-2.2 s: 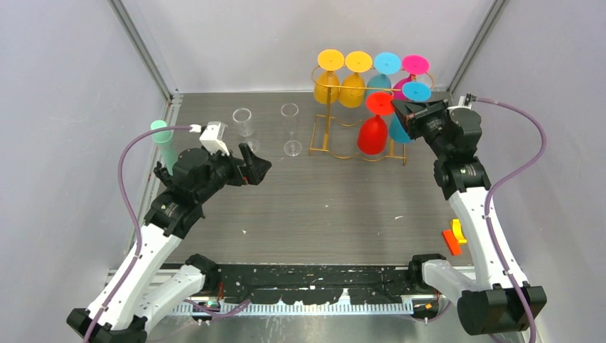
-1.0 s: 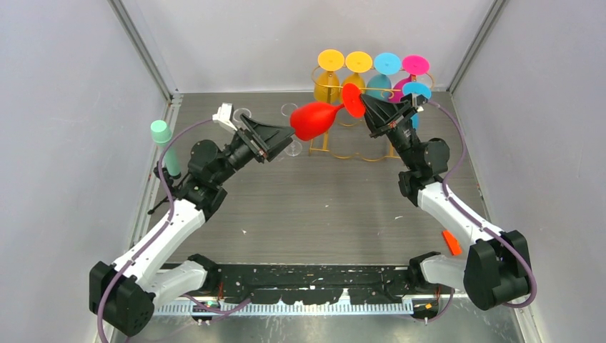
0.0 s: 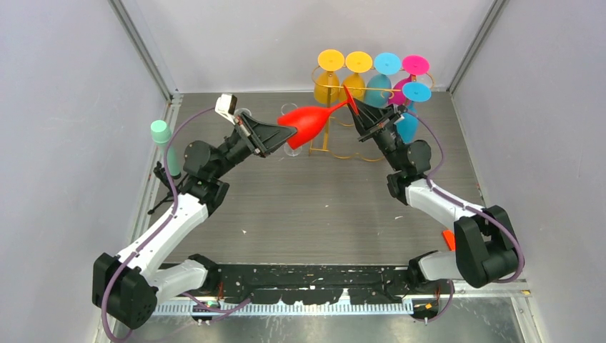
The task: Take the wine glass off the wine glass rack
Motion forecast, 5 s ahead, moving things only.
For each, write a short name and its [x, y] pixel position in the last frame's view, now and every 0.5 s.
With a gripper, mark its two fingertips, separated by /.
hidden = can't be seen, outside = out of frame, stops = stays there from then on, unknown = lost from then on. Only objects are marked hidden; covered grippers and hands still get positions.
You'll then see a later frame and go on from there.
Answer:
red wine glass: [313, 120] [310, 125] [284, 139] [246, 165] [243, 163] stops
blue wine glass: [406, 116] [406, 116] [406, 116] [406, 116] [406, 116] [406, 116] [406, 116] [406, 116] [410, 116] [414, 116] [420, 113]
robot's left gripper: [297, 129]/[296, 128] [299, 134]/[299, 134] [279, 142]/[280, 142] [255, 170]/[256, 170] [250, 161]/[252, 161] [237, 149]/[260, 152] [237, 128]/[267, 133] [240, 133]/[268, 138] stops
robot's right gripper: [349, 101]/[349, 101] [357, 97]/[337, 112] [357, 114]/[357, 133] [366, 130]/[377, 148] [370, 132]/[382, 149] [378, 125]/[394, 142] [404, 100]/[428, 118] [430, 84]/[450, 105] [426, 90]/[433, 105] [427, 93]/[428, 94] [429, 90]/[429, 90]

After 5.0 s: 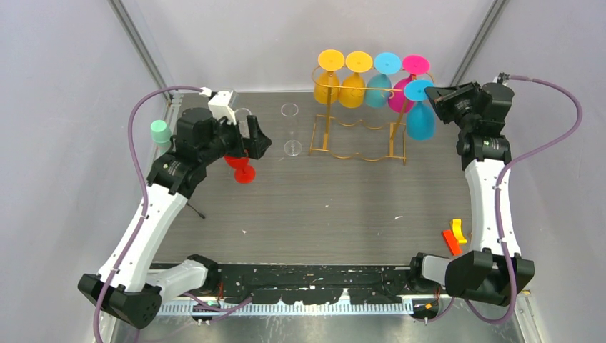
blue wine glass: [420, 113] [417, 113] [408, 120] [387, 124] [381, 134] [380, 141] [379, 146] [375, 150] [364, 152] [365, 155] [355, 156]
pink wine glass: [405, 86] [408, 89] [409, 95] [400, 106] [399, 110] stops
light blue wine glass: [381, 82] [383, 84] [384, 88] [374, 96] stops
gold wire rack: [366, 117] [367, 118] [366, 122] [355, 127] stops
robot's left gripper: [242, 136]/[270, 140] [241, 137]/[269, 141] [243, 137]/[270, 141] [254, 133]/[279, 136] [257, 135]/[281, 137] [260, 134]/[283, 136] [262, 135]/[285, 136] [275, 140]/[294, 139] [325, 172]/[335, 167] [341, 170]/[344, 166] [341, 162]/[341, 162]
robot's right gripper: [429, 91]/[429, 91] [427, 91]/[427, 91] [419, 98]/[419, 98] [407, 99]/[407, 100] [397, 111]/[397, 111] [393, 119]/[393, 119] [393, 125]/[393, 125] [390, 128]/[390, 128] [393, 133]/[393, 133] [400, 139]/[400, 139] [403, 135]/[402, 135]

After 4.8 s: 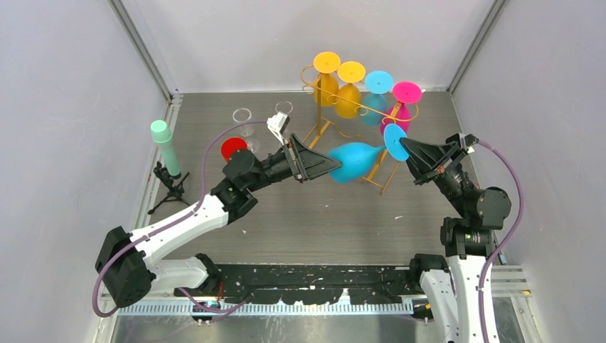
blue wine glass: [365, 157] [345, 155] [312, 158] [280, 166] stops
pink wine glass: [398, 113] [398, 113] [398, 113] [398, 113] [398, 113] [398, 113] [399, 101] stops
robot's left gripper: [340, 165]/[341, 163] [341, 158]/[341, 158] [301, 163]/[302, 163] [284, 174]/[284, 174] [287, 164]/[289, 165] [286, 151]/[300, 156] [265, 138]/[294, 145] [250, 147]/[279, 154] [240, 164]/[268, 173] [243, 173]/[269, 182] [253, 171]/[277, 179]
robot's right gripper: [400, 138]/[399, 138] [401, 135]/[397, 138] [389, 158]/[387, 172] [388, 182]/[391, 193] [376, 195]/[379, 201] [372, 195]/[374, 199] [378, 183]/[379, 186] [387, 169]/[391, 175] [407, 137]/[420, 150] [414, 96]/[430, 110] [427, 79]/[440, 95]

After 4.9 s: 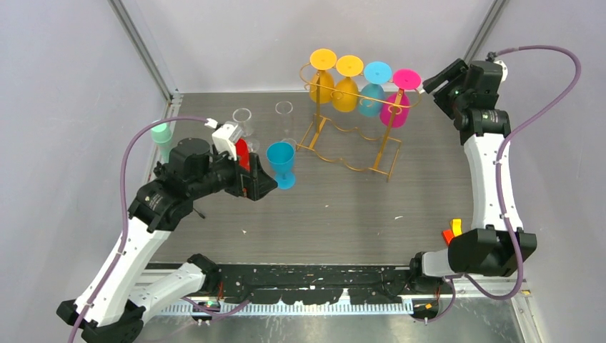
pink wine glass: [399, 100] [399, 100] [401, 99] [406, 93] [405, 84] [409, 76] [425, 63] [407, 83] [371, 115] [341, 133] [343, 131]
robot's left gripper: [252, 174]/[276, 182] [254, 166]/[279, 171] [255, 165]/[281, 169] [257, 166]/[283, 169] [257, 162]/[283, 166] [265, 150]/[289, 157] [275, 149]/[296, 159] [284, 146]/[300, 151] [299, 139]/[312, 137] [320, 134]/[322, 130] [318, 132]/[317, 130]
robot's right gripper: [425, 83]/[440, 99] [419, 68]/[430, 83] [414, 76]/[418, 82] [415, 72]/[415, 72] [419, 57]/[419, 58] [419, 54]/[420, 54] [438, 42]/[438, 42] [443, 58]/[443, 58] [416, 93]/[416, 93] [377, 113]/[377, 113] [382, 112]/[381, 112]

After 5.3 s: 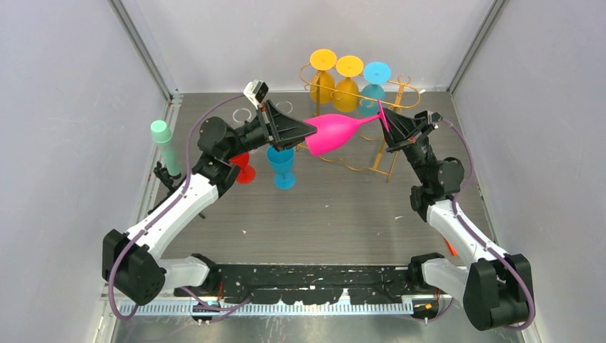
pink wine glass: [342, 130] [325, 139] [295, 163] [265, 188] [244, 198] [237, 201] stops
robot's left gripper: [317, 130]/[316, 128] [319, 131]/[319, 131] [309, 150]/[309, 150] [269, 192]/[269, 192] [246, 201]/[247, 201] [242, 202]/[244, 203] [229, 188]/[246, 192] [216, 166]/[248, 174] [224, 165]/[254, 176] stops
robot's right gripper: [379, 111]/[378, 111] [369, 112]/[369, 112] [365, 119]/[352, 133] [366, 131]/[369, 145] [364, 140]/[370, 155] [365, 142]/[371, 157] [365, 142]/[371, 157] [375, 117]/[384, 129] [382, 73]/[390, 81] [383, 68]/[393, 77] [380, 67]/[390, 76]

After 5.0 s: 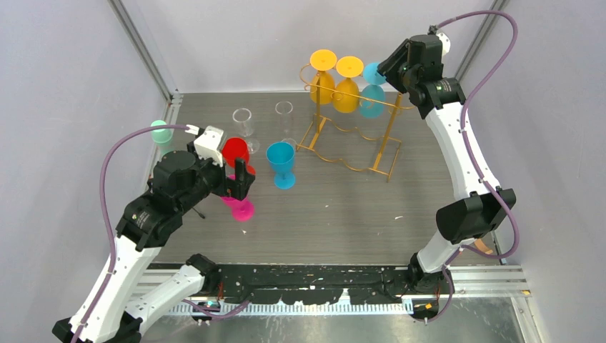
light blue wine glass: [373, 92] [373, 92] [374, 93] [377, 91] [381, 81] [382, 76] [383, 70] [390, 45] [374, 52] [334, 113] [328, 120]
robot's left gripper: [224, 164]/[254, 175] [224, 164]/[254, 175] [224, 164]/[253, 175] [224, 164]/[254, 175] [224, 164]/[254, 175] [224, 164]/[254, 175] [224, 164]/[254, 175] [224, 164]/[254, 175] [236, 163]/[264, 172] [284, 154]/[299, 152] [295, 142]/[302, 139]
robot's right gripper: [380, 67]/[391, 76] [384, 68]/[388, 73] [384, 68]/[386, 72] [381, 70]/[382, 71] [388, 63]/[388, 63] [389, 57]/[389, 57] [390, 55]/[390, 55] [403, 36]/[403, 36] [405, 43]/[404, 43] [370, 102]/[370, 102] [366, 110]/[365, 110]

